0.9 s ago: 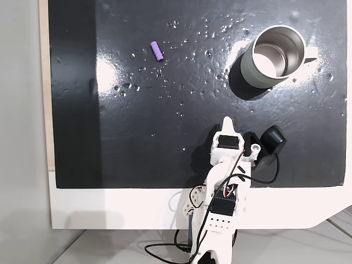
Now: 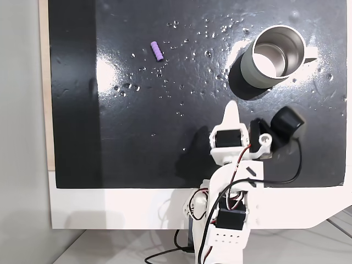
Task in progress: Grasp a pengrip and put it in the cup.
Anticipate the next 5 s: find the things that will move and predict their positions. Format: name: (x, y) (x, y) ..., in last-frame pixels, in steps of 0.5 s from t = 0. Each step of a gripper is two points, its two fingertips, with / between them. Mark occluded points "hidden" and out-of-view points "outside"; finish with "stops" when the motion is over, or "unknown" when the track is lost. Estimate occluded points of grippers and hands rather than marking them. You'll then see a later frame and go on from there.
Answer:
gripper: (234, 100)/(234, 100) (238, 38)/(237, 36) (211, 16)/(201, 9) (191, 30)/(177, 29) (172, 43)/(154, 43) (169, 50)/(153, 51) (168, 47)/(163, 47) (167, 45)/(166, 45) (183, 32)/(181, 31) (255, 48)/(254, 48) (315, 33)/(314, 32)

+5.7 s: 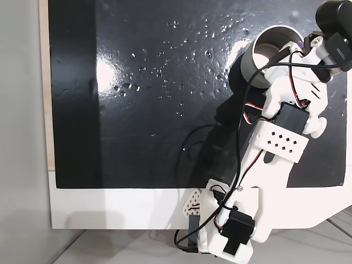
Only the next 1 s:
gripper: (296, 42)/(296, 41) (295, 44)/(284, 29) (294, 44)/(282, 27)

